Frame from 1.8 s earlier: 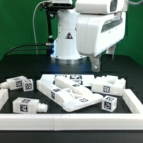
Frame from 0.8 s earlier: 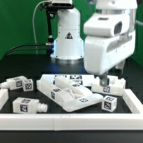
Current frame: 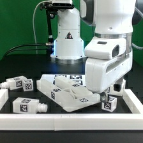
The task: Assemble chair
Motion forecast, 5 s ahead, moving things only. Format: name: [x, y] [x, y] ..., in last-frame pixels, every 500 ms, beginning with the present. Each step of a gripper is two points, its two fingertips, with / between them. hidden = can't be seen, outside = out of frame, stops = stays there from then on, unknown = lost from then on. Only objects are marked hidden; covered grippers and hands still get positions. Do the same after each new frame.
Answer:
white cube nut: [109, 103] [109, 103] [100, 92] [91, 81] [77, 79] [68, 75] [55, 71] [46, 70] [44, 74] [44, 77] [44, 78]
gripper: [106, 101]/[116, 91] [104, 109]/[114, 99] [107, 106]/[111, 102] [88, 83]/[92, 79] [76, 82]/[81, 79] [59, 75]/[64, 72] [47, 72]/[53, 69] [43, 72]/[50, 69] [39, 74]/[46, 72] [40, 80]/[46, 78] [37, 78]/[51, 72]

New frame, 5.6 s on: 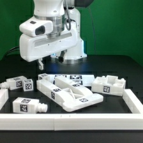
white chair backrest: [69, 93] [69, 93] [69, 93] [69, 93] [69, 91] [76, 83] [74, 76] [70, 72] [66, 72] [63, 73] [59, 75]
gripper: [44, 68]/[59, 62] [41, 78]/[57, 71] [42, 83]/[57, 75] [40, 95]/[55, 87] [43, 93]/[51, 89] [52, 88]/[59, 84] [51, 79]/[56, 75] [51, 79]/[54, 74] [50, 79]/[51, 75] [51, 83]/[49, 79] [52, 85]/[49, 82]

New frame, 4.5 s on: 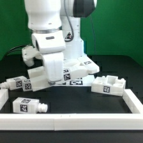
white chair backrest: [63, 73] [59, 75] [62, 79] [58, 83] [56, 85] stops
white cube nut: [27, 85] [27, 85] [27, 86] [26, 85] [25, 84] stops
gripper: [51, 83]/[49, 79] [52, 85]/[49, 82] [57, 87]/[53, 84] [54, 92]/[48, 89] [54, 93]/[49, 90] [59, 89]/[48, 82] [74, 80]/[63, 74] [73, 77]/[66, 71] [74, 76]/[73, 70] [69, 75]/[83, 71] [71, 75]/[89, 71]

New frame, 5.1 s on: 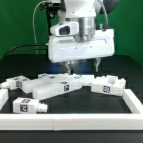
white chair seat: [109, 86] [109, 86] [109, 86] [109, 86] [108, 85] [108, 81] [107, 76] [110, 83] [111, 87] [112, 89] [112, 92]
gripper: [73, 74]/[92, 71] [82, 73]/[103, 73] [90, 77]/[109, 78] [92, 79]/[110, 80] [95, 81]/[108, 82] [100, 80]/[101, 80] [93, 70]/[94, 70] [93, 74]/[94, 74] [93, 81]/[94, 81] [93, 84]/[94, 83] [89, 88]/[90, 88]

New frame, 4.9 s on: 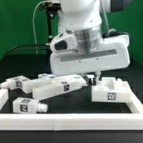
white chair seat: [111, 91] [116, 98] [119, 99] [114, 103] [117, 108] stops
gripper: [92, 85]/[93, 85] [96, 94]/[97, 94] [97, 94]/[98, 94] [91, 98]/[92, 98] [95, 106]/[96, 106] [93, 106]/[97, 105] [70, 89]/[95, 85] [58, 93]/[83, 87] [49, 93]/[74, 86] [45, 92]/[70, 86] [44, 90]/[71, 87]

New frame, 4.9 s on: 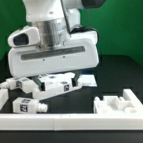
white threaded chair leg: [29, 106] [29, 106] [29, 106] [29, 106] [27, 107] [44, 99] [72, 85] [94, 74] [98, 73] [105, 71] [106, 77]
gripper: [45, 90]/[71, 86] [36, 89]/[57, 90] [32, 93]/[45, 98] [31, 100]/[35, 110] [33, 103]/[34, 108] [62, 86]/[65, 90] [73, 82]/[77, 86] [100, 70]/[104, 73] [102, 72]/[108, 74] [108, 68]/[115, 70] [108, 74]/[116, 75]

